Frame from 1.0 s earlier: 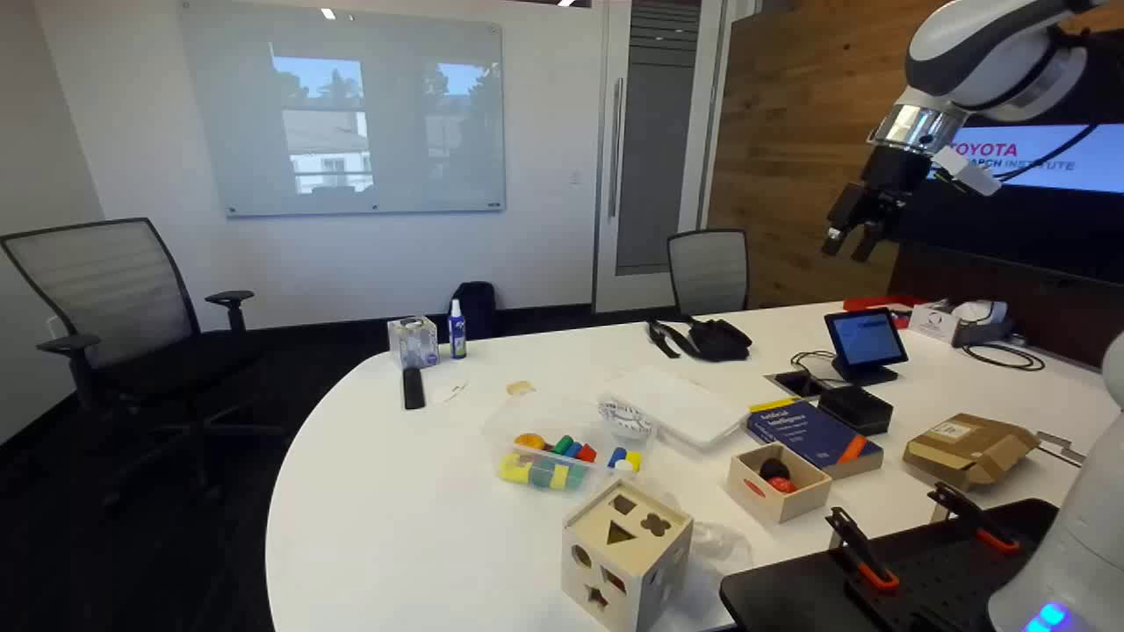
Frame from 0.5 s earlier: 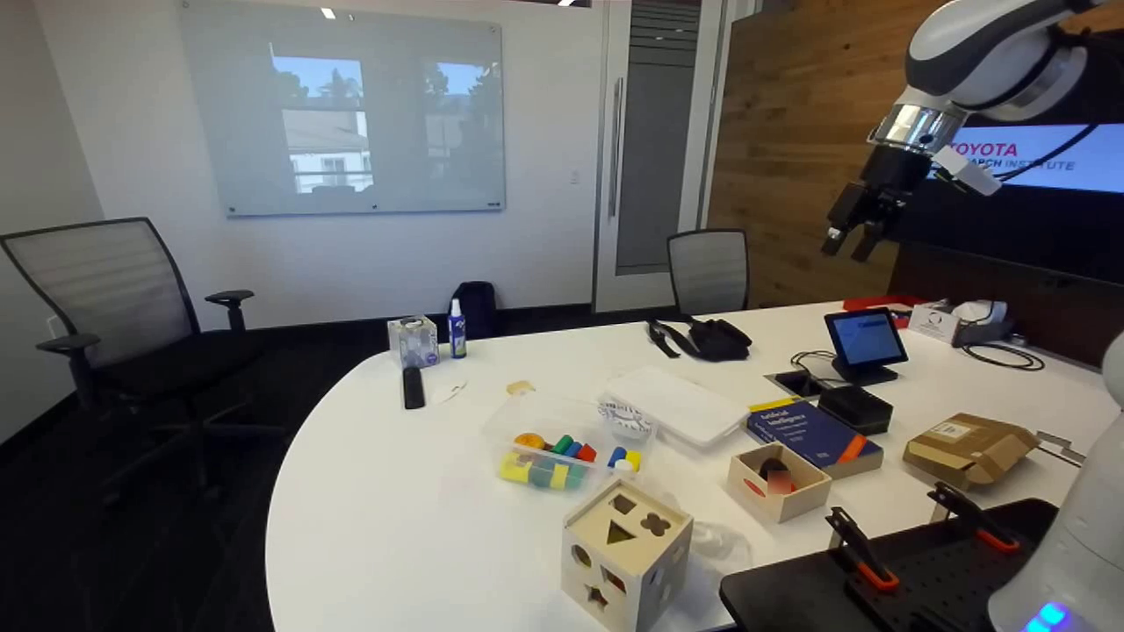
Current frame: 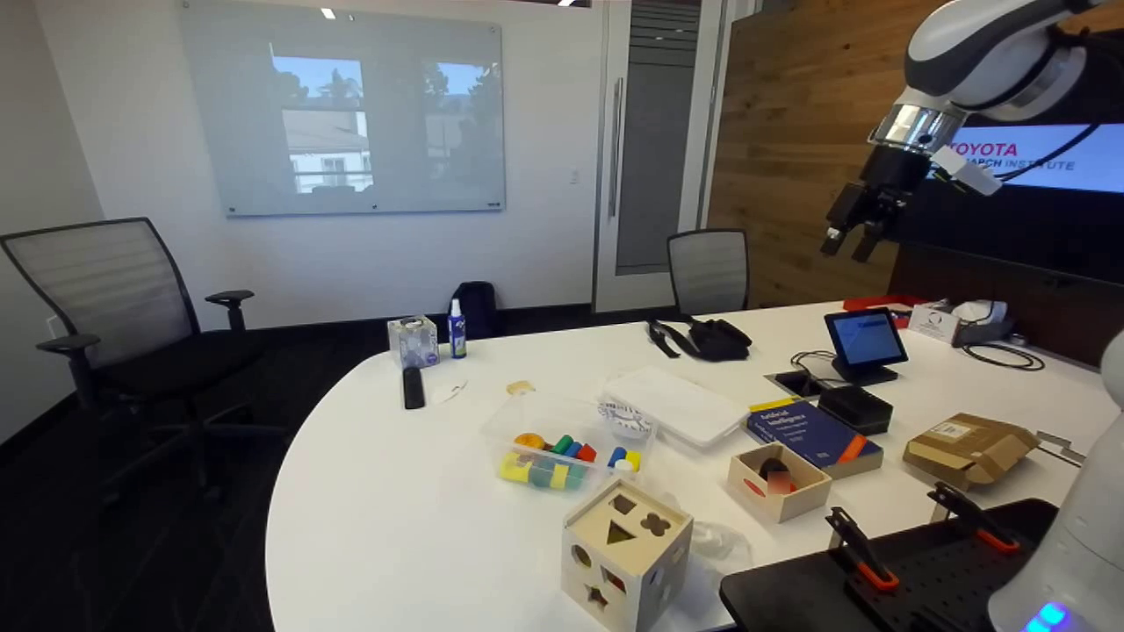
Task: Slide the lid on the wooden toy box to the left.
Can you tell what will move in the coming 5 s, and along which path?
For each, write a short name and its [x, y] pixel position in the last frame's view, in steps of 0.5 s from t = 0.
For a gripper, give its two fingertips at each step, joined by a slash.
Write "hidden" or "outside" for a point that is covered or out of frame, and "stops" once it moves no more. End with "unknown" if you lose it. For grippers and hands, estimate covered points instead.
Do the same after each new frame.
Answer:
wooden shape sorter box: [627, 558] [627, 558] [627, 558] [627, 558] [627, 558] [627, 558] [627, 558] [627, 558] [620, 561] [612, 564] [604, 567]
wooden lid with shape cutouts: [627, 523] [627, 523] [627, 523] [627, 523] [627, 523] [627, 523] [627, 523] [627, 523] [620, 527] [611, 531] [602, 535]
gripper: [854, 260]/[827, 254] [829, 269]/[789, 264] [779, 303]/[729, 299] [728, 357]/[672, 356] [704, 409]/[643, 406] [707, 447]/[643, 439] [707, 461]/[643, 447] [693, 462]/[633, 445] [663, 493]/[607, 477] [631, 535]/[577, 520] [617, 535]/[562, 520]

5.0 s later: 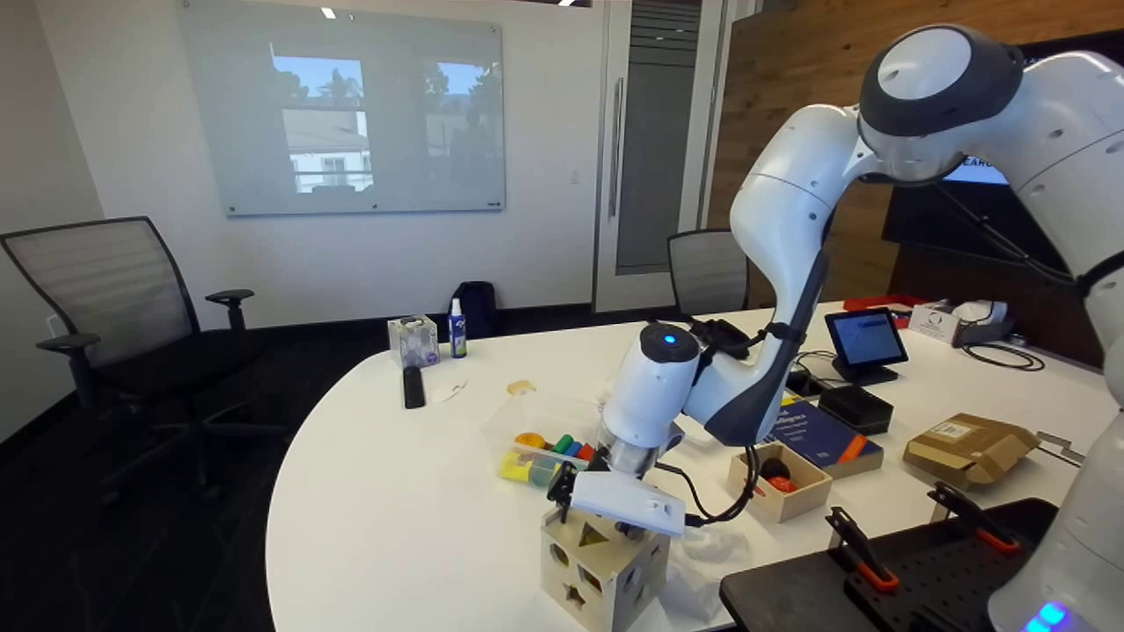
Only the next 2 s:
wooden lid with shape cutouts: [602, 535] [588, 546] [578, 554] [567, 558] [563, 560]
gripper: [617, 535]/[562, 520] [605, 544]/[548, 531] [596, 553]/[538, 541] [586, 556]/[528, 544] [583, 556]/[525, 545]

